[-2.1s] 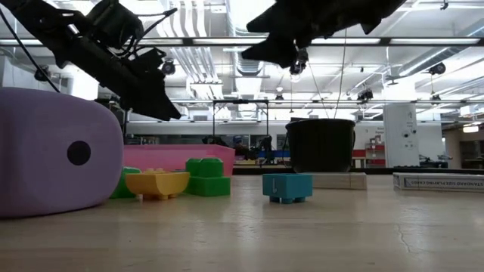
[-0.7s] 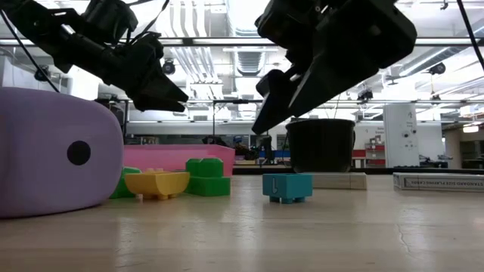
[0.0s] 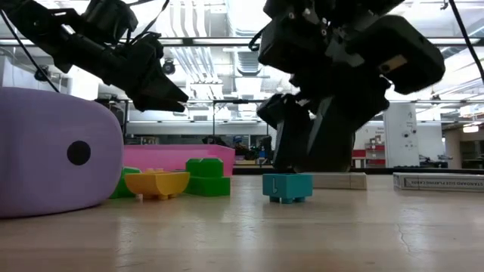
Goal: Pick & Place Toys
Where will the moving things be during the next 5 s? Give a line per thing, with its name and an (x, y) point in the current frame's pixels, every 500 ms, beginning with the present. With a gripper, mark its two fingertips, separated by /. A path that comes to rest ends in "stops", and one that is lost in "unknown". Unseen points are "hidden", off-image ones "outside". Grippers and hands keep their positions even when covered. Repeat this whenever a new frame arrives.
teal toy block: (287, 187) (284, 181) (280, 178) (274, 164) (267, 149) (220, 119) (202, 97) hidden hidden hidden hidden
robot's left gripper: (185, 109)/(188, 100) (185, 109)/(188, 99) (185, 109)/(188, 99) (185, 110)/(187, 101) (185, 110)/(187, 101) (186, 104)/(188, 94) (175, 69)/(175, 56) (166, 73)/(166, 61) (165, 76)/(166, 64) (165, 76)/(166, 65) (164, 80)/(166, 69)
robot's right gripper: (313, 158)/(284, 165) (311, 172)/(283, 175) (306, 184)/(277, 182) (303, 148)/(267, 150) (304, 150)/(265, 149) (231, 118)/(216, 116) (200, 93)/(200, 94) (196, 141)/(198, 139) (189, 150)/(192, 149) (183, 137)/(185, 137) (195, 137)/(206, 124)

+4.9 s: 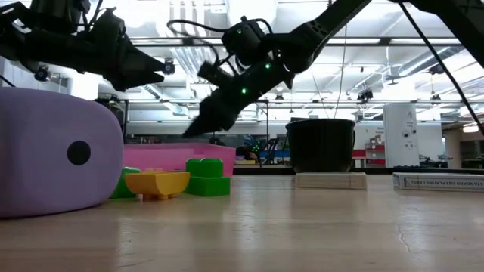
robot's left gripper: (165, 78)/(166, 67) (169, 103)/(175, 96) (179, 103)/(190, 97) (167, 113)/(183, 112) (160, 99)/(171, 96) (156, 96)/(157, 89) stops
robot's right gripper: (188, 133)/(197, 124) (183, 121)/(195, 112) (174, 114)/(188, 108) (174, 114)/(187, 107) (168, 115)/(177, 112) (170, 68)/(171, 80) (219, 57)/(210, 76) (212, 87)/(211, 105) (204, 130)/(214, 142) (206, 167)/(220, 166) (213, 171)/(223, 169)

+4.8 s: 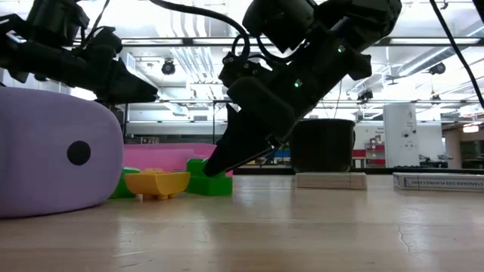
green stepped toy block: (208, 178) (212, 177) (214, 149) (197, 89) (197, 85) (200, 115) (189, 147) (182, 165) stops
robot's right gripper: (211, 170)/(224, 168) (221, 173)/(224, 172) (229, 142)/(230, 141) (198, 61)/(198, 64) (207, 80)/(208, 82) (207, 117)/(209, 118) (191, 127)/(197, 129) (181, 104)/(188, 110) (202, 65)/(206, 76) (269, 51)/(265, 63) (327, 56)/(317, 70)

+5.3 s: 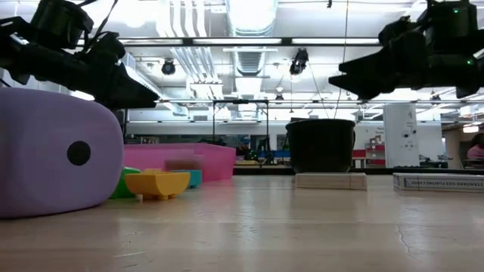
long green toy block: (117, 183) (117, 183) (117, 183) (117, 183) (118, 183) (119, 179) (124, 176) (127, 177) (133, 175) (135, 174) (136, 156)
yellow curved toy block: (157, 184) (157, 184) (157, 184) (157, 184) (157, 184) (191, 186) (214, 187) stops
large purple die: (50, 152) (50, 152) (50, 152) (50, 152) (50, 152) (47, 152) (45, 152) (45, 152) (40, 152) stops
robot's left gripper: (157, 105)/(158, 98) (163, 98)/(155, 85) (160, 121)/(141, 120) (161, 137)/(128, 144) (151, 156)/(108, 165) (146, 161)/(97, 172) (144, 160)/(94, 171) (154, 159)/(105, 172) (149, 177)/(103, 190) (137, 181)/(116, 187) (128, 169)/(107, 175)
robot's right gripper: (337, 68)/(328, 81) (338, 81)/(329, 91) (341, 96)/(330, 106) (344, 97)/(330, 107) stops

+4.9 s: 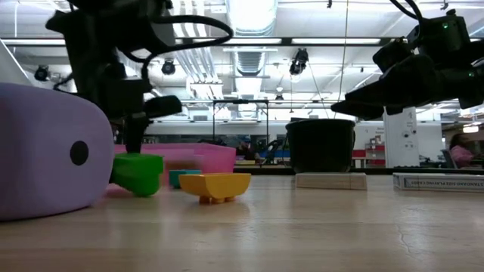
long green toy block: (135, 174) (141, 85) (151, 61) (168, 49) (187, 35) (197, 68) (197, 95) (185, 117) (171, 139) (169, 157) (169, 157)
large purple die: (39, 152) (39, 152) (61, 153) stops
robot's left gripper: (133, 175)/(113, 181) (133, 99)/(118, 105) (131, 85)/(117, 90) (156, 105)/(150, 111) (193, 73)/(191, 71) (197, 96)/(199, 95) (187, 119)/(189, 121) (159, 131)/(161, 133) (149, 135)/(151, 140) (164, 127)/(168, 132) (206, 104)/(207, 99)

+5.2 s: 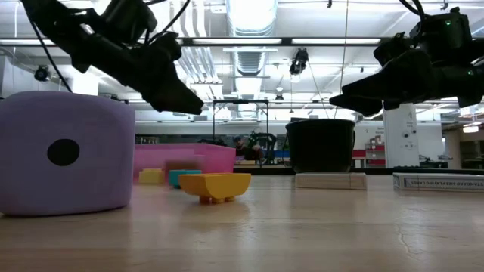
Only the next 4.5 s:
yellow curved toy block: (215, 187) (215, 187) (215, 187) (215, 187) (215, 187) (209, 185) (182, 183) (185, 182) (211, 147) (250, 94)
robot's left gripper: (202, 112)/(203, 105) (203, 109)/(199, 101) (220, 130)/(218, 124) (239, 129)/(251, 110) (220, 166)/(237, 158) (213, 189)/(230, 188) (195, 196)/(207, 200) (188, 199)/(188, 202) (265, 140)/(267, 141) (265, 94)/(267, 91)
robot's right gripper: (340, 91)/(329, 101) (340, 91)/(329, 101) (340, 92)/(329, 102) (340, 98)/(330, 109) (341, 112)/(332, 122) (339, 114)/(331, 124) (339, 120)/(331, 129) (338, 120)/(330, 129) (338, 120)/(330, 129) (334, 85)/(325, 97)

